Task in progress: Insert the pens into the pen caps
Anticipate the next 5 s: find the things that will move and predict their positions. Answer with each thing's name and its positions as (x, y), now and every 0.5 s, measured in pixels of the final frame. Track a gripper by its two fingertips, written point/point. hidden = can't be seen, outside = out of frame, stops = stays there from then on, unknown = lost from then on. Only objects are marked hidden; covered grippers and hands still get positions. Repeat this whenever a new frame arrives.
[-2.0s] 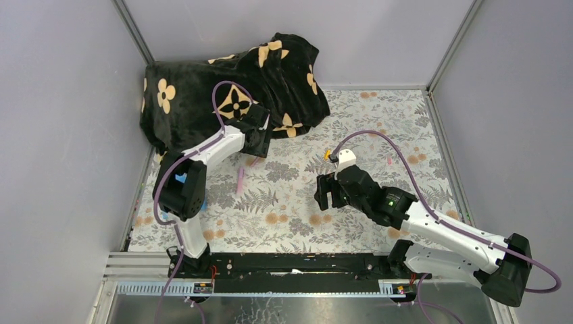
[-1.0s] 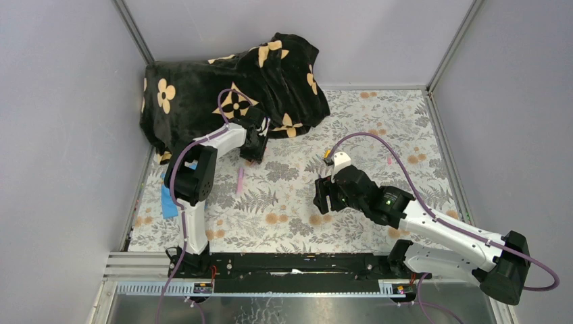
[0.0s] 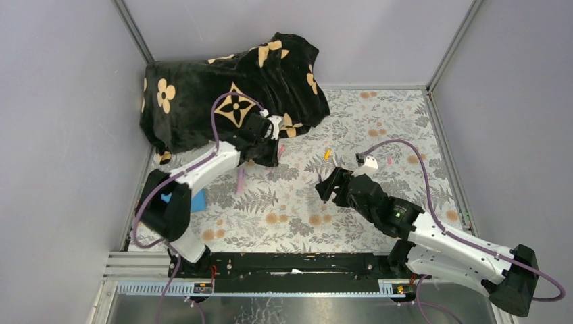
pink highlighter pen: (278, 158) (301, 174) (312, 182) (315, 183) (317, 183) (319, 183) (320, 183) (313, 173) (297, 160) (285, 162) (273, 170)
robot's left gripper: (277, 163)/(277, 163) (306, 188)/(306, 188) (314, 191)/(314, 191) (319, 191)/(319, 191) (321, 194)/(321, 194) (320, 192)/(323, 194) (322, 194)/(323, 194) (317, 184)/(318, 185) (296, 165)/(297, 166) (287, 172)/(288, 172) (274, 181)/(274, 182)
robot's right gripper: (317, 185)/(334, 189) (318, 174)/(331, 181) (316, 175)/(329, 180) (317, 177)/(326, 180) (321, 176)/(325, 178) (323, 176)/(325, 176) (322, 175)/(324, 175) (319, 172)/(330, 174) (338, 148)/(357, 148) (372, 148)/(390, 152) (378, 153)/(394, 155)

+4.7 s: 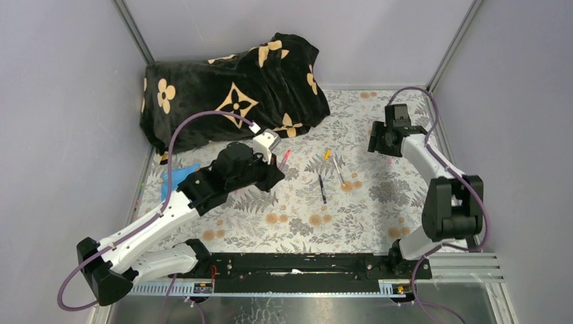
pink highlighter pen: (283, 164) (271, 171) (271, 171) (270, 174) (271, 173) (277, 165) (293, 160) (308, 166) stops
translucent pink pen cap: (389, 161) (389, 161) (389, 161) (388, 161) (383, 156) (372, 133) (343, 138) (336, 138) (325, 141) stops
robot's left gripper: (283, 174)/(284, 174) (272, 182)/(273, 182) (272, 183)/(273, 183) (271, 185)/(272, 185) (271, 185)/(272, 185) (278, 175)/(278, 175) (296, 170)/(297, 171) (312, 178)/(312, 179) (310, 176)/(311, 176) (312, 179)/(312, 179) (314, 179)/(314, 180)
robot's right gripper: (372, 150)/(389, 153) (383, 151)/(397, 153) (384, 155)/(396, 157) (386, 157)/(391, 157) (386, 151)/(386, 151) (377, 128)/(377, 128) (347, 130)/(347, 130) (341, 128)/(341, 128) (328, 131)/(328, 131) (327, 132)/(327, 132) (325, 134)/(325, 134)

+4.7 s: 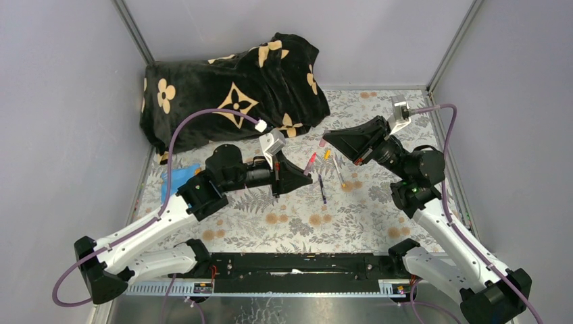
pink highlighter pen: (309, 166) (310, 166) (312, 166) (312, 166) (312, 166) (311, 165) (310, 164) (308, 156) stops
translucent pink pen cap: (322, 141) (321, 144) (321, 147) (320, 148) (319, 150) (317, 151) (315, 150) (313, 141) (310, 134) (311, 135) (313, 139)
robot's left gripper: (313, 178)/(313, 179) (315, 178)/(315, 179) (316, 179)/(316, 179) (316, 179)/(316, 179) (316, 178)/(316, 179) (316, 175)/(316, 176) (314, 173)/(315, 174) (314, 163)/(314, 164) stops
robot's right gripper: (325, 132)/(325, 132) (324, 135)/(324, 135) (323, 137)/(323, 137) (323, 139)/(323, 139) (321, 141)/(321, 141) (318, 144)/(318, 144) (317, 145)/(317, 144) (313, 155)/(313, 148) (320, 151)/(321, 138) (323, 130)/(329, 118) (309, 133)/(315, 125)

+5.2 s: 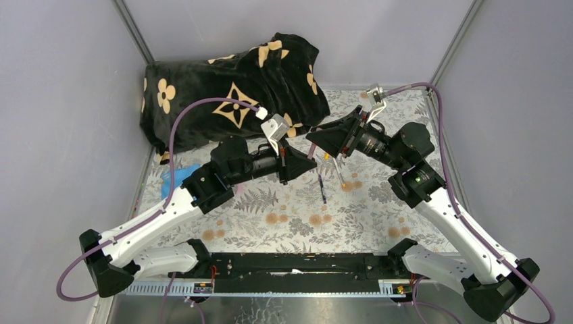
pink highlighter pen: (310, 155) (311, 155) (308, 159) (307, 164) (309, 169) (306, 178) (304, 179) (310, 161) (304, 153) (291, 152) (288, 161)
translucent pink pen cap: (314, 141) (315, 141) (314, 147) (312, 153) (316, 157) (313, 167) (311, 168) (315, 146) (308, 135) (294, 135) (291, 147)
robot's left gripper: (316, 161)/(317, 161) (316, 161)/(317, 161) (313, 163)/(314, 164) (313, 168)/(313, 169) (315, 171)/(315, 172) (312, 181)/(313, 182) (309, 186)/(310, 187) (318, 176)/(318, 177) (313, 159)/(314, 160) (297, 153)/(298, 154) (294, 173)/(294, 174)
robot's right gripper: (308, 134)/(312, 128) (309, 131)/(310, 130) (308, 136)/(308, 135) (305, 143)/(306, 141) (309, 148)/(310, 147) (306, 159)/(307, 158) (302, 164)/(303, 163) (309, 151)/(311, 149) (303, 174)/(312, 160) (292, 192)/(305, 179) (311, 191)/(328, 186)

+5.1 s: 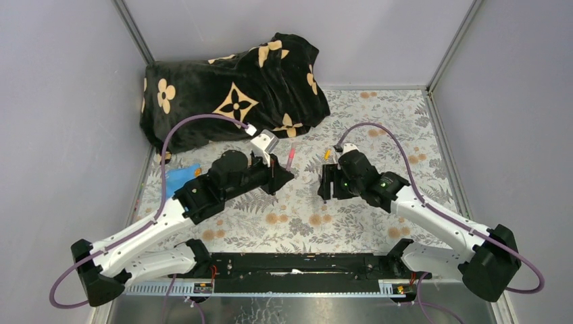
pink highlighter pen: (288, 165) hidden hidden hidden hidden (256, 191) stops
translucent pink pen cap: (292, 150) hidden hidden hidden hidden (258, 180) stops
robot's left gripper: (292, 173)/(293, 174) (271, 183)/(272, 183) (260, 194)/(261, 194) (253, 195)/(257, 195) (254, 192)/(262, 192) (261, 162)/(272, 163) (252, 155)/(265, 156) (246, 155)/(261, 156) (244, 160)/(258, 161) stops
robot's right gripper: (318, 192)/(336, 190) (320, 189)/(337, 187) (318, 190)/(335, 188) (316, 192)/(333, 190) (316, 192)/(334, 190) (324, 180)/(343, 177) (323, 176)/(342, 173) (335, 170)/(353, 168) (336, 173)/(346, 172) (337, 175)/(342, 174) (344, 175)/(345, 175)

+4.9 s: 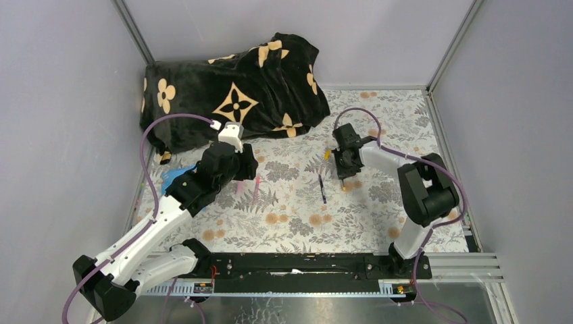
white pen with yellow end: (340, 175) (328, 162) (297, 160) (284, 158) (279, 156) (277, 154) (276, 152) (273, 151) (271, 149) (251, 146) (244, 150)
robot's left gripper: (243, 161)/(257, 162) (249, 155)/(265, 157) (268, 148)/(281, 155) (277, 150)/(289, 156) (283, 150)/(287, 152) (285, 149)/(285, 149) (282, 147)/(282, 147) (280, 147)/(285, 148) (281, 148)/(282, 149) (259, 143)/(260, 143) (253, 147)/(254, 147)
robot's right gripper: (342, 177)/(343, 177) (330, 165)/(331, 165) (297, 164)/(298, 164) (283, 165)/(284, 164) (279, 161)/(279, 161) (276, 163)/(279, 159) (273, 168)/(274, 167) (271, 164)/(271, 164) (272, 169)/(275, 165) (314, 151)/(325, 149) (328, 148)/(338, 150)

